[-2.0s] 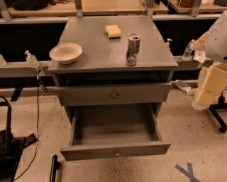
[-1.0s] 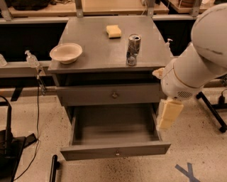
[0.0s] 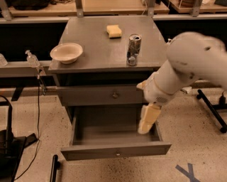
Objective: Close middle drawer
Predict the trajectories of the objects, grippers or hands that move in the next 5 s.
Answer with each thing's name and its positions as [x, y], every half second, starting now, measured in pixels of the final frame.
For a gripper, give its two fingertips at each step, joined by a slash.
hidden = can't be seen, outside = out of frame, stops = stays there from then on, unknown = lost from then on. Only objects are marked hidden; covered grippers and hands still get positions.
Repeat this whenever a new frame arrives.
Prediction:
robot gripper: [137, 86]/[142, 132] [128, 105]/[126, 143] [125, 110]/[120, 147] [128, 112]/[122, 148] [131, 113]/[124, 148] [138, 119]/[132, 153] [140, 122]/[136, 155] [137, 124]/[137, 157] [134, 127]/[140, 159] [133, 128]/[141, 160] [133, 128]/[142, 158]

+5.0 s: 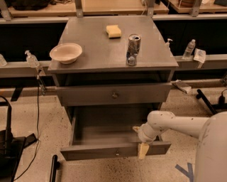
grey wooden drawer with knob: [116, 131] [116, 131] [116, 130] [115, 129] [115, 128] [115, 127] stops
robot gripper: [133, 128]/[142, 158] [133, 125]/[141, 155] [133, 122]/[140, 152] [132, 121]/[139, 150] [131, 119]/[137, 148] [128, 116]/[133, 146] [126, 114]/[131, 144] [129, 115]/[130, 145] [130, 114]/[131, 145] stops

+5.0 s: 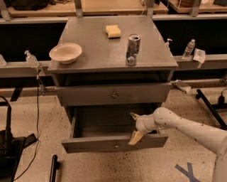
robot gripper: [130, 113]/[131, 144] [131, 116]/[133, 148] [134, 121]/[138, 154] [135, 124]/[137, 149] [137, 132]/[138, 139] [140, 138]/[140, 141] [140, 144]/[141, 147] [139, 148]/[140, 150] [137, 153]/[138, 156] [136, 158]/[137, 161] [136, 158]/[136, 161]

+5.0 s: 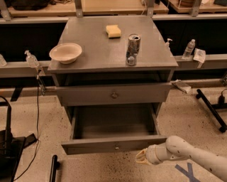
grey wooden drawer with knob: [115, 127] [115, 126] [115, 122] [114, 121] [114, 121] [114, 120] [114, 118] [114, 116] [114, 114] [113, 111] [113, 111]
robot gripper: [136, 158]/[136, 161] [136, 151]/[137, 154] [135, 146]/[136, 148] [135, 144]/[135, 146] [134, 142]/[135, 144] [133, 139]/[134, 141] [132, 135]/[133, 138] [130, 131]/[130, 133] [129, 129]/[129, 132] [124, 125]/[125, 127] [124, 126]/[125, 128]

